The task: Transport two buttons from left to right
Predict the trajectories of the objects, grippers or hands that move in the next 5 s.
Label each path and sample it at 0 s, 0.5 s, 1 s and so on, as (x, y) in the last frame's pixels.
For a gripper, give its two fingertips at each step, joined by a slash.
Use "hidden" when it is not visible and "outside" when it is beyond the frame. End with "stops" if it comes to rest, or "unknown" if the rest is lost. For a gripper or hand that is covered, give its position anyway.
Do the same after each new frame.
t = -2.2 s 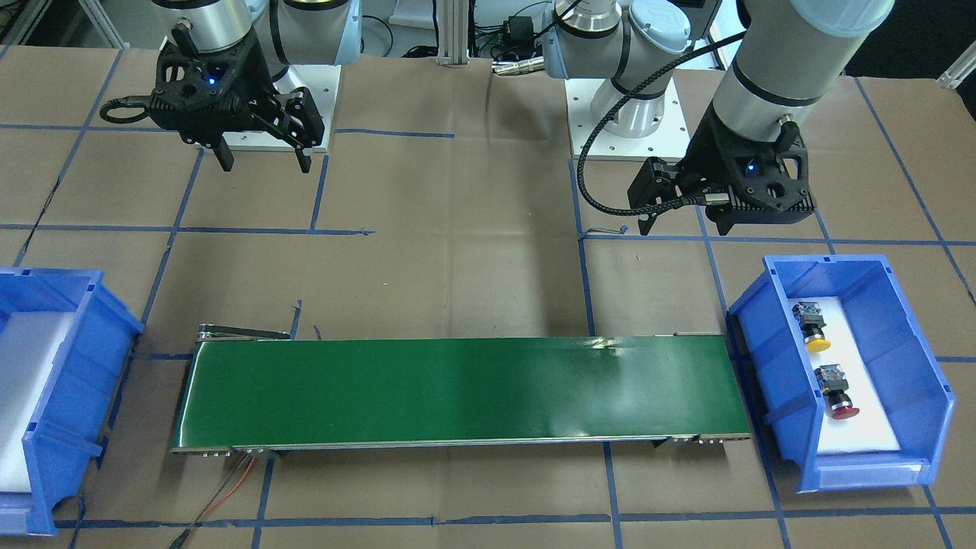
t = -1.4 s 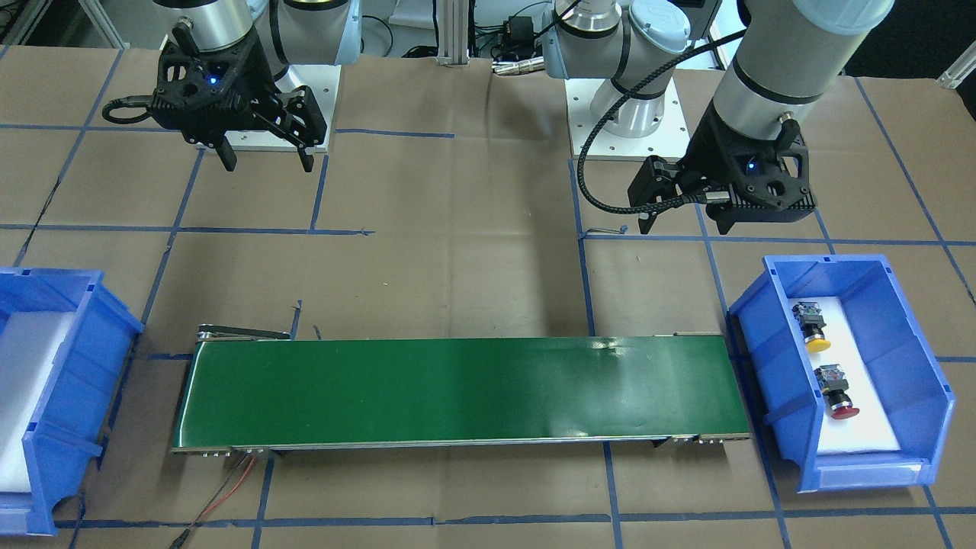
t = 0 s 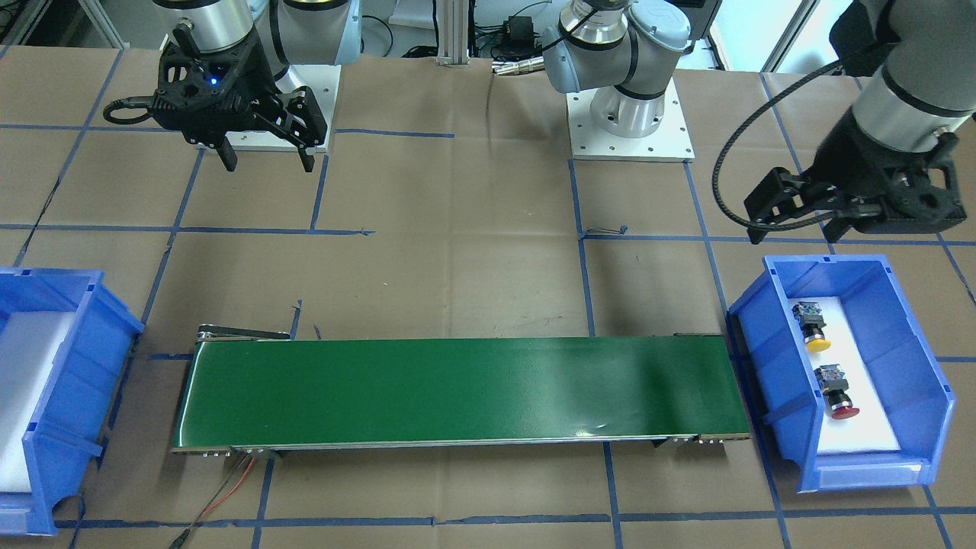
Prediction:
yellow push button: (811, 325) (811, 325) (811, 325) (811, 325) (811, 325) (811, 325) (811, 325) (821, 323) (837, 321) (853, 318) (875, 304)
robot's left gripper: (824, 238)/(754, 238) (918, 231)/(857, 233) (923, 237)/(866, 237) (897, 257)/(842, 257) (878, 288)/(824, 285) (854, 308)/(803, 305) (836, 313)/(787, 310) (830, 318)/(782, 316) (819, 323)/(798, 323) (853, 315)/(830, 315) (894, 277)/(869, 277)

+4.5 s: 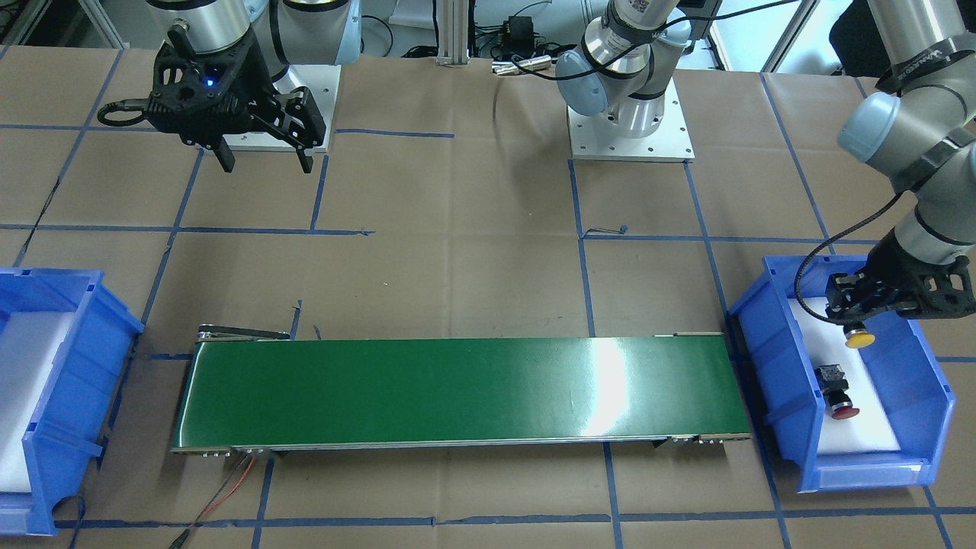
yellow push button: (852, 319) (874, 305) (895, 291) (831, 317) (741, 355) (688, 378) (668, 386) (652, 388) (638, 389) (621, 390) (605, 390)
robot's left gripper: (851, 316)/(828, 317) (892, 278)/(867, 278) (908, 277)/(880, 275) (834, 303)/(805, 301) (734, 337)/(706, 336) (692, 375)/(666, 375) (682, 377)/(656, 377) (721, 372)/(660, 374) (751, 333)/(684, 333) (808, 318)/(738, 319) (899, 317)/(833, 317)

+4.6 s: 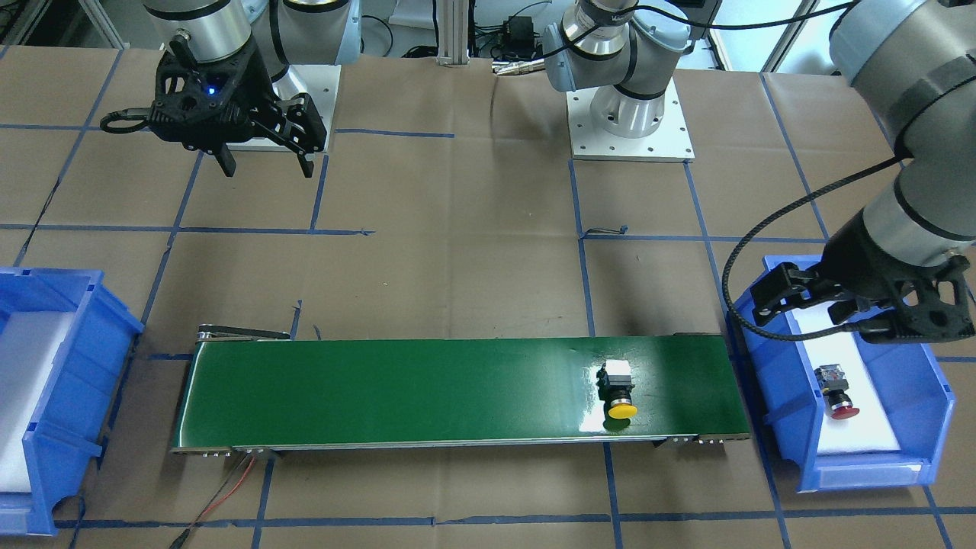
yellow push button: (618, 390) (602, 390) (586, 390) (570, 391) (554, 391) (539, 392) (523, 392) (509, 392) (495, 392) (481, 392) (465, 392)
red push button: (836, 390) (836, 390) (836, 390) (836, 390) (836, 390) (836, 390) (837, 390) (841, 389) (862, 361) (890, 322) (845, 324)
robot's left gripper: (828, 318)/(759, 319) (915, 316)/(850, 315) (934, 340)/(872, 340) (921, 380)/(861, 380) (891, 394)/(835, 395) (864, 393)/(811, 394) (852, 397)/(812, 398) (847, 400)/(828, 401) (869, 388)/(849, 388) (901, 333)/(879, 334) (867, 325)/(845, 325)

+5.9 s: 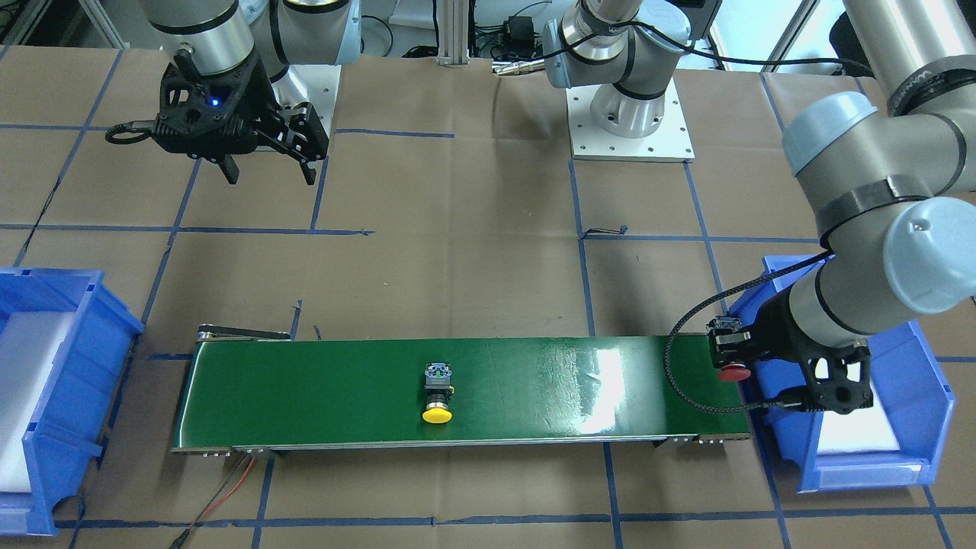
yellow push button: (438, 393) (422, 393) (406, 393) (390, 393) (375, 394) (359, 395) (343, 395) (325, 396) (303, 396) (254, 392) (206, 389)
red push button: (729, 349) (711, 366) (694, 379) (680, 383) (667, 383) (652, 383) (637, 383) (621, 383) (606, 383) (590, 383) (575, 384)
robot's left gripper: (739, 358)/(717, 359) (716, 378)/(695, 379) (708, 387)/(687, 388) (749, 386)/(690, 388) (778, 313)/(710, 316) (735, 231)/(663, 231) (716, 213)/(646, 212) stops
robot's right gripper: (311, 181)/(240, 181) (311, 182)/(240, 181) (311, 182)/(241, 181) (310, 184)/(240, 183) (313, 205)/(243, 204) (310, 273)/(237, 273) (319, 333)/(249, 332) (338, 362)/(272, 360) (342, 381)/(280, 379) (330, 394)/(283, 392) (291, 397)/(262, 395)

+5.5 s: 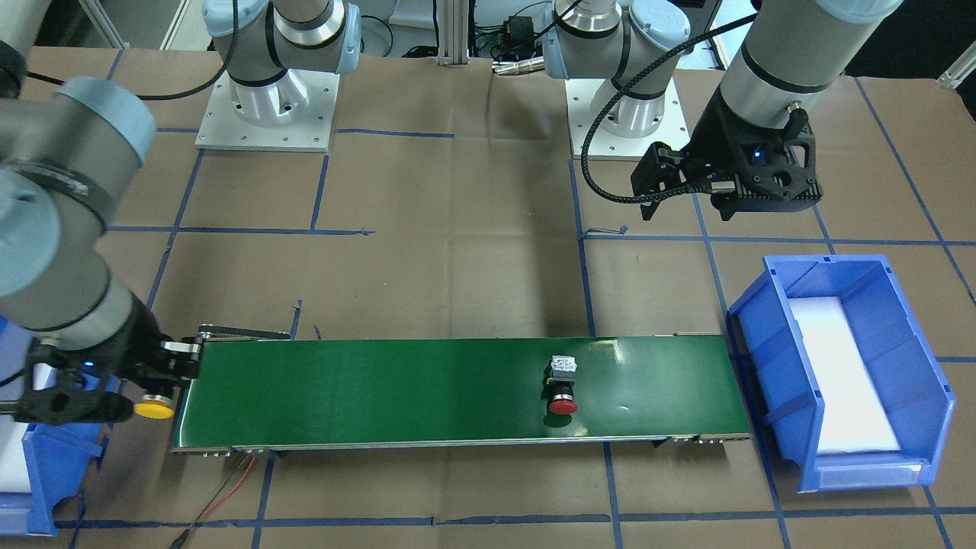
yellow push button: (162, 386) hidden hidden hidden (39, 348) (43, 349) stops
red push button: (561, 384) (546, 384) (530, 385) (514, 385) (498, 386) (482, 387) (466, 387) (450, 387) (433, 387) (417, 388) (402, 389)
robot's right gripper: (188, 381)/(153, 381) outside outside (40, 348)/(9, 350) (63, 347)/(34, 350) (70, 346)/(24, 349) (16, 335)/outside outside (65, 291)/outside (206, 270)/(123, 263) (268, 263)/(189, 260)

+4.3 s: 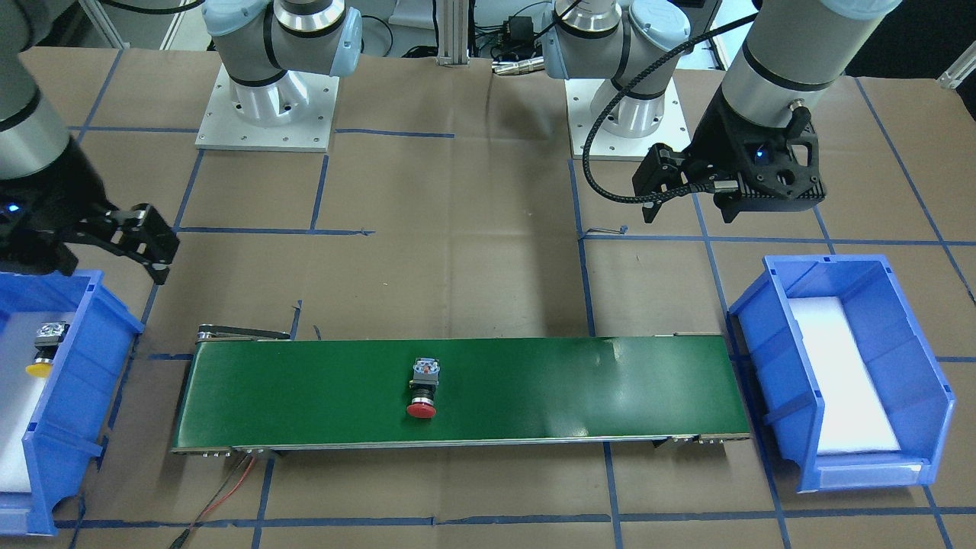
red push button: (422, 387) (407, 388) (391, 389) (374, 390) (357, 390) (340, 391) (323, 392) (308, 391) (296, 390) (279, 388) (174, 366)
robot's right gripper: (159, 280)/(74, 272) (261, 261)/(181, 257) (272, 291)/(195, 288) (281, 317)/(207, 313) (302, 335)/(234, 328) (308, 364)/(243, 357) (320, 375)/(257, 369) (327, 390)/(266, 385) (328, 394)/(269, 388) (302, 383)/(274, 380) (206, 358)/(174, 356)

